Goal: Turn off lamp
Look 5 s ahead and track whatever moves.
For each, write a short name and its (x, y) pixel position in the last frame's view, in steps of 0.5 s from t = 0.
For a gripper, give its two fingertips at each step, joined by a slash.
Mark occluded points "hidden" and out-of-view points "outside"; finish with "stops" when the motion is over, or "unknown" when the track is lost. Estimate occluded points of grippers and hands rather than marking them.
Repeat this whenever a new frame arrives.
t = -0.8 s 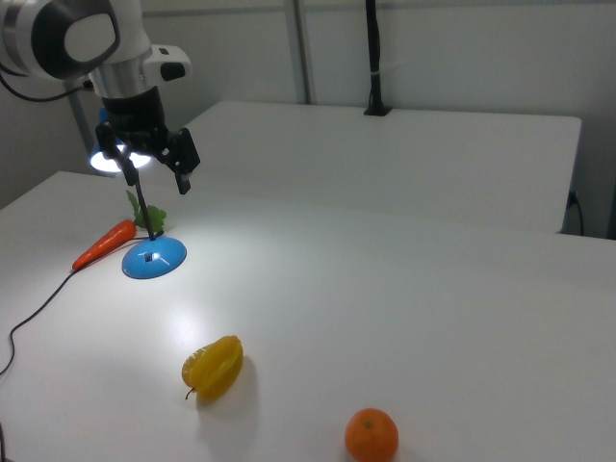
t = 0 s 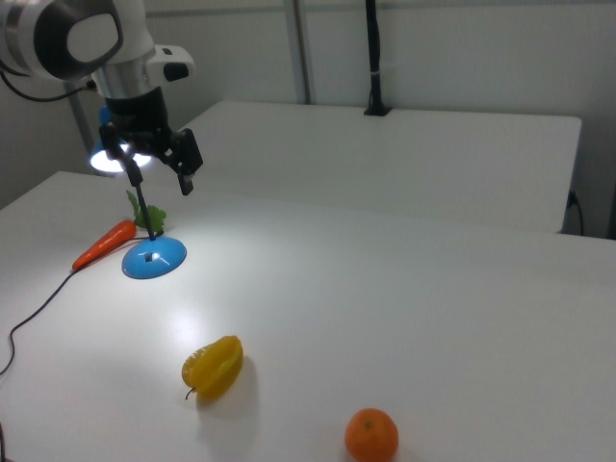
gripper: (188, 192)/(141, 184) (179, 193)/(159, 190) (168, 196)/(166, 196) (155, 209)/(155, 209) (135, 209)/(134, 209) (145, 222)/(145, 222) (153, 237)/(153, 237) (153, 243)/(153, 243) (146, 252)/(146, 252) (149, 255)/(148, 255) (150, 260)/(150, 260)

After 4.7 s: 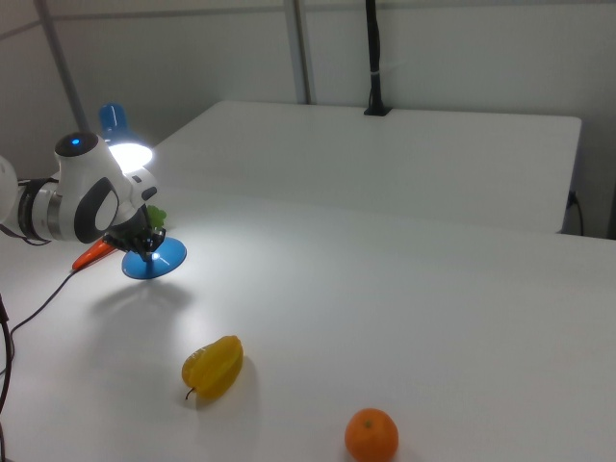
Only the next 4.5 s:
gripper: (149, 258)/(149, 258) (151, 257)/(151, 257) (150, 257)/(150, 257) (150, 258)/(150, 259) (150, 259)/(150, 259) (147, 271)/(146, 271) (134, 267)/(130, 267) (133, 248)/(93, 247) (126, 213)/(83, 205) (158, 196)/(115, 185)

